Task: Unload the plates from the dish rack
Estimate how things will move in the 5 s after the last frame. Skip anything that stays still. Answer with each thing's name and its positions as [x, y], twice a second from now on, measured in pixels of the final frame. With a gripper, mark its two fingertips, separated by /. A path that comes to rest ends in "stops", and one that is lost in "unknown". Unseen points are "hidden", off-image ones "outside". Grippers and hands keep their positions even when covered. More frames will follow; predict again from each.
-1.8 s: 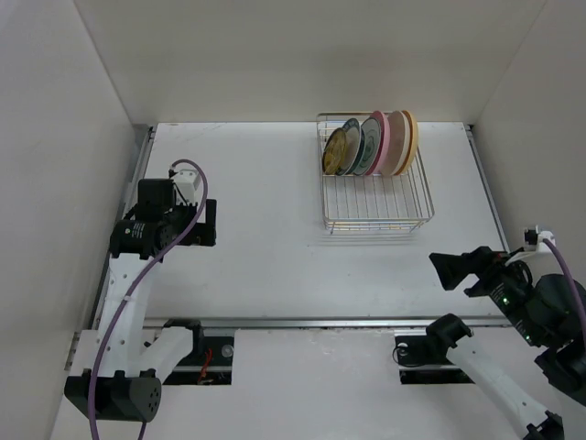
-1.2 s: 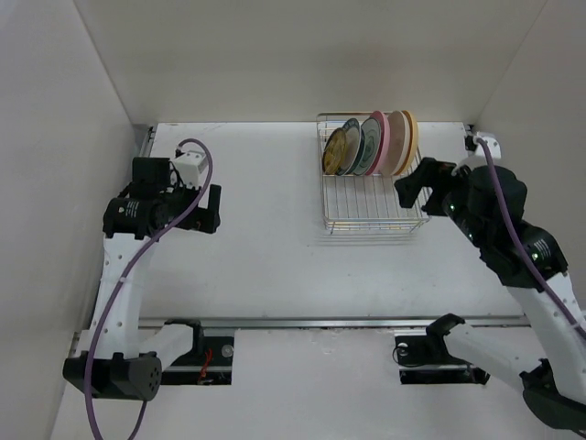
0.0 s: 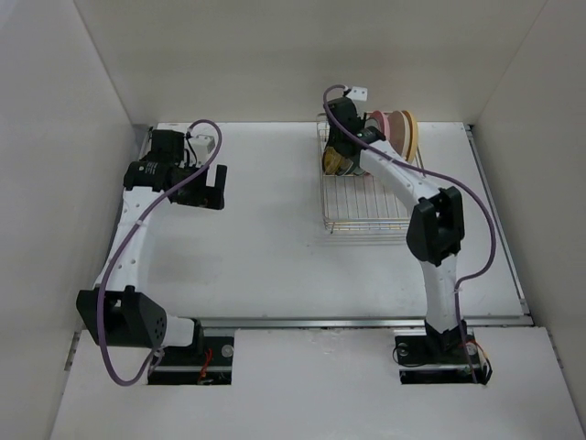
small yellow patterned plate: [334, 151] [335, 151] [295, 153] [262, 190] [247, 234] [248, 236] [248, 236] [248, 236] [248, 236] [248, 236] hidden
white plate with green lettered rim: [347, 147] [347, 147] [347, 147] [347, 147] [347, 147] [347, 147] [347, 147] [347, 147] [329, 144] [293, 171] [249, 220]
robot's left gripper: [189, 199]/[223, 204] [191, 199]/[225, 204] [188, 199]/[223, 204] [152, 193]/[193, 194] [153, 193]/[193, 193] [155, 193]/[195, 193] [158, 193]/[198, 194] [163, 194]/[202, 196] [172, 187]/[210, 193] [217, 184]/[245, 197] [230, 205]/[237, 208]
robot's right gripper: [339, 137]/[351, 139] [346, 149]/[346, 149] [350, 121]/[350, 121] [264, 209]/[264, 209] [256, 224]/[267, 221] [310, 136]/[336, 137] [352, 136]/[368, 139] [362, 140]/[362, 140] [394, 100]/[394, 100] [299, 186]/[299, 186] [270, 204]/[270, 204]

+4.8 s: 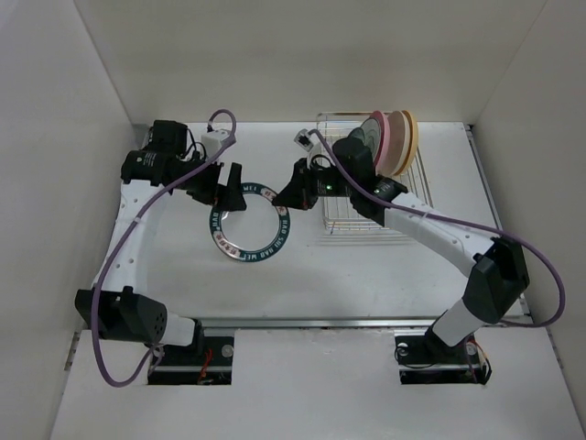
white plate with green lettered rim: [250, 222] [247, 217] [232, 194] [210, 167] [208, 176] stops
small teal floral plate: [353, 151] [353, 151] [353, 151] [353, 151] [353, 151] [356, 148] [365, 133] [311, 173] [268, 219] [254, 230] [244, 237]
robot's left gripper: [220, 196]/[246, 206] [234, 214]/[236, 215] [215, 184]/[217, 183] [195, 174]/[196, 172] [189, 189]/[194, 182] [186, 202]/[198, 185] [185, 200]/[202, 180] [226, 187]/[247, 184] [244, 201]/[256, 202] [239, 222]/[241, 223] [229, 235]/[231, 235]
robot's right gripper: [272, 201]/[272, 201] [271, 207]/[271, 207] [293, 172]/[313, 170] [347, 120]/[364, 123] [356, 144]/[375, 148] [367, 148]/[367, 148] [387, 129]/[387, 129] [337, 160]/[337, 160] [288, 209]/[288, 209] [270, 218]/[282, 215] [283, 199]/[301, 197]

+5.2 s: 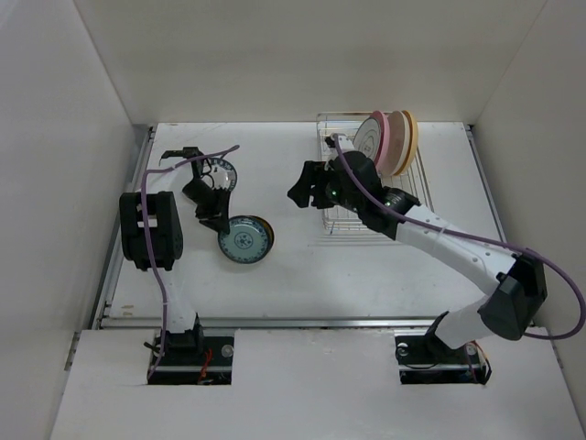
white plate with thin dark rings: [366, 146] [366, 146] [366, 146] [366, 146] [366, 146] [366, 146] [366, 146] [366, 146] [366, 146] [359, 154] [328, 183]
robot's left gripper: [224, 233]/[229, 232] [219, 230]/[232, 230] [210, 208]/[227, 210] [212, 212]/[228, 214] [212, 213]/[228, 214] [212, 214]/[228, 215] [213, 214]/[229, 215] [214, 216]/[231, 217] [214, 216]/[231, 217] [214, 218]/[231, 219] [216, 201]/[238, 205]
robot's right gripper: [289, 193]/[308, 191] [305, 188]/[328, 188] [359, 118]/[370, 121] [376, 124]/[383, 125] [381, 127]/[388, 127] [383, 133]/[398, 135] [379, 112]/[390, 113] [368, 132]/[376, 132] [376, 135]/[385, 135] [380, 138]/[380, 138] [389, 111]/[389, 111]

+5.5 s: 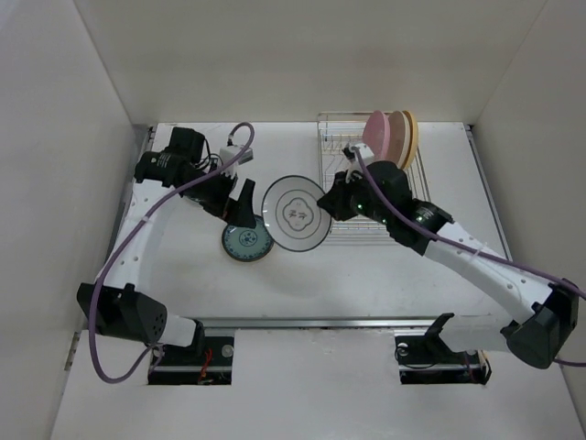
white plate with thin dark rings: [297, 214] [266, 224] [250, 207] [216, 169] [207, 168] [210, 174] [211, 179] [214, 180] stops
pink plate: [375, 143] [375, 143] [375, 143] [375, 143] [375, 143] [375, 143] [375, 143] [375, 143] [376, 143] [380, 126] [323, 114]
robot's left gripper: [232, 211]/[256, 225] [235, 227]/[245, 236] [230, 224]/[233, 226] [205, 177]/[207, 176] [197, 182]/[199, 180] [182, 199]/[201, 190] [177, 199]/[199, 191] [185, 184]/[208, 180] [184, 188]/[208, 185] [181, 176]/[206, 171] [185, 179]/[210, 174]
robot's right gripper: [318, 200]/[318, 200] [287, 207]/[287, 207] [270, 198]/[273, 196] [263, 162]/[277, 160] [283, 173]/[297, 172] [290, 168]/[305, 166] [323, 146]/[341, 146] [371, 124]/[390, 129] [385, 136]/[390, 137] [404, 135]/[405, 135] [369, 105]/[369, 105]

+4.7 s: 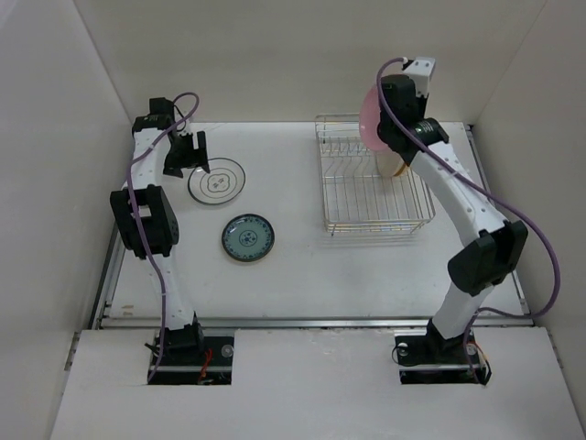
pink plate: [382, 114] [298, 129] [277, 173] [282, 174] [277, 176] stops
cream plate: [393, 144] [393, 144] [393, 144] [395, 144] [395, 144] [395, 144] [395, 144] [395, 144] [395, 144] [395, 140] [373, 139]
robot's left gripper: [184, 176]/[208, 171] [185, 180]/[210, 175] [185, 182]/[211, 178] [186, 187]/[211, 183] [183, 186]/[210, 183] [188, 190]/[213, 186] stops
robot's right gripper: [415, 114]/[416, 114] [315, 126]/[315, 126] [298, 164]/[306, 164] [325, 130]/[347, 132] [408, 122]/[411, 123] [419, 136]/[424, 137] [425, 133]/[430, 134] [408, 123]/[421, 125] [406, 130]/[413, 131] [413, 139]/[414, 139] [422, 98]/[422, 98]

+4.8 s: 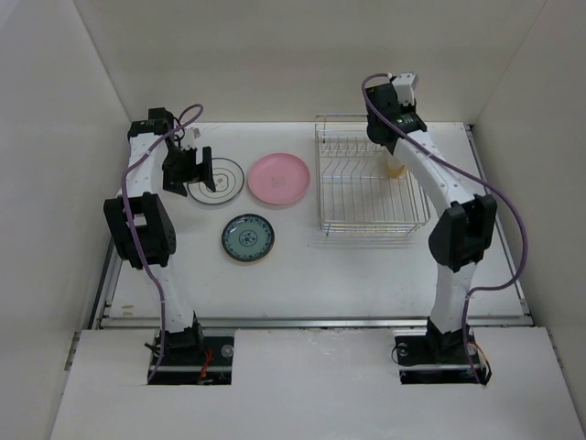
cream plate: [395, 134] [345, 146] [296, 159] [275, 178] stops
plain orange-yellow plate: [400, 146] [400, 146] [399, 146] [399, 146] [399, 146] [399, 146] [399, 146] [399, 146] [399, 145] [412, 131] [381, 124]
robot's left gripper: [188, 194]/[214, 190] [183, 193]/[211, 189] [175, 196]/[203, 191] [177, 198]/[205, 194] [178, 200]/[206, 195] [174, 198]/[203, 195] [179, 179]/[210, 178] [173, 182]/[207, 181] [156, 189]/[193, 193] [158, 188]/[194, 191] [186, 182]/[219, 187]
robot's right gripper: [417, 129]/[418, 129] [368, 95]/[368, 95] [297, 155]/[298, 155] [290, 160]/[307, 158] [351, 118]/[377, 120] [396, 123]/[422, 130] [408, 128]/[438, 138] [416, 135]/[449, 146] [400, 136]/[423, 142] [415, 144]/[419, 145] [428, 100]/[432, 101]

